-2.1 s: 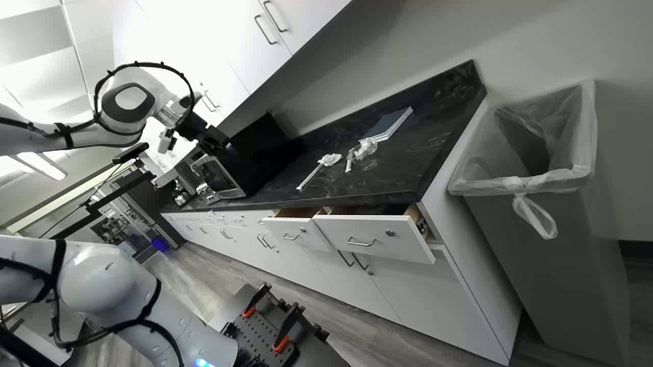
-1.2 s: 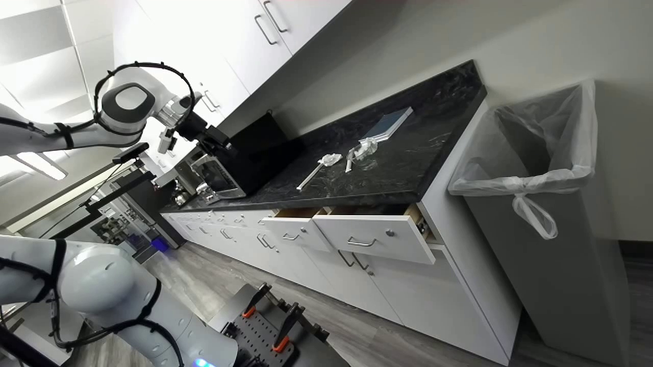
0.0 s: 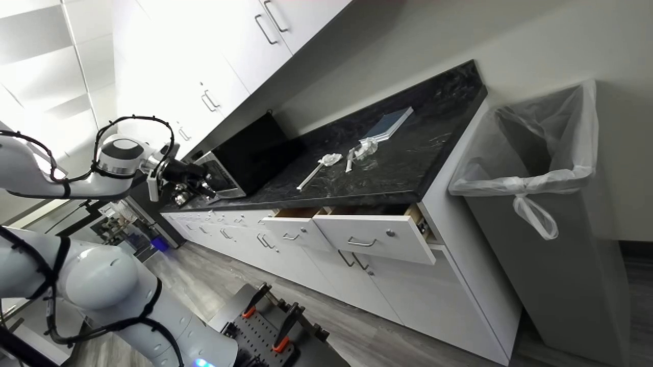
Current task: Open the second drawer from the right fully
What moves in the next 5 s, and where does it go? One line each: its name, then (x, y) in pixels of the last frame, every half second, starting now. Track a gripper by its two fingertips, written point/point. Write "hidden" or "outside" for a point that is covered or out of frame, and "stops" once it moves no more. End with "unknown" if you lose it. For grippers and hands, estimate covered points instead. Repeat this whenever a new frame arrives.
gripper: (218, 182)/(215, 195) (220, 184)/(219, 198) (225, 203)/(229, 220) (235, 206)/(240, 225) (231, 207)/(238, 227) (242, 222)/(249, 241) (253, 231)/(259, 249) (261, 228)/(269, 246) (274, 230)/(282, 248) (277, 228)/(286, 246) (278, 227)/(288, 244)

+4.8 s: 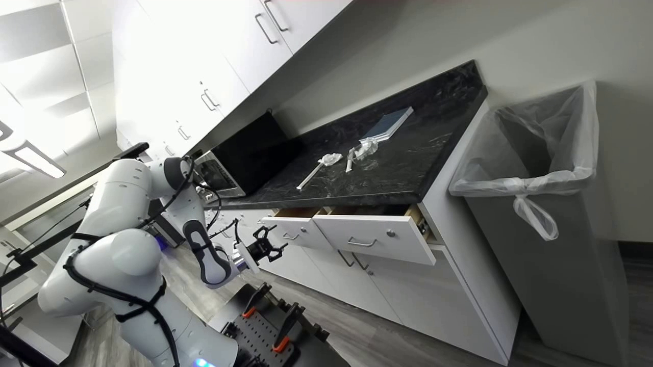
white drawer with wooden interior: (297, 228) (297, 228) (297, 228) (297, 228) (297, 228) (295, 230) (290, 236) (284, 242) (279, 248) stops
gripper: (277, 227)/(287, 244) (278, 227)/(288, 244) (280, 226)/(289, 242) (284, 228)/(289, 237) (289, 236)/(290, 237) (284, 241)/(285, 242) (274, 251)/(275, 253) (262, 263)/(264, 265) (253, 274)/(254, 276) (247, 275)/(252, 282) (227, 271)/(231, 288)

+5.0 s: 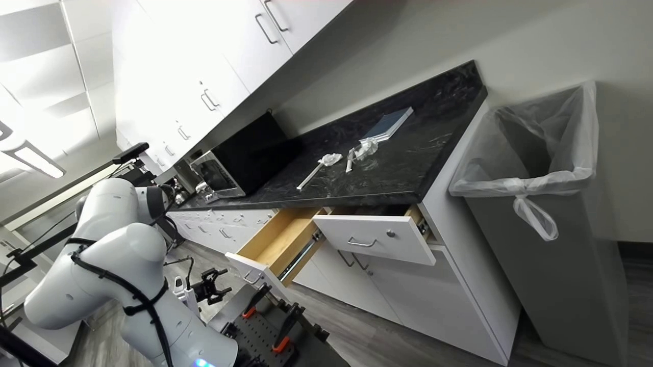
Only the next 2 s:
gripper: (227, 271)/(231, 288) (215, 247)/(217, 264) (209, 224)/(211, 238) (204, 213)/(207, 227) (216, 198)/(217, 208)

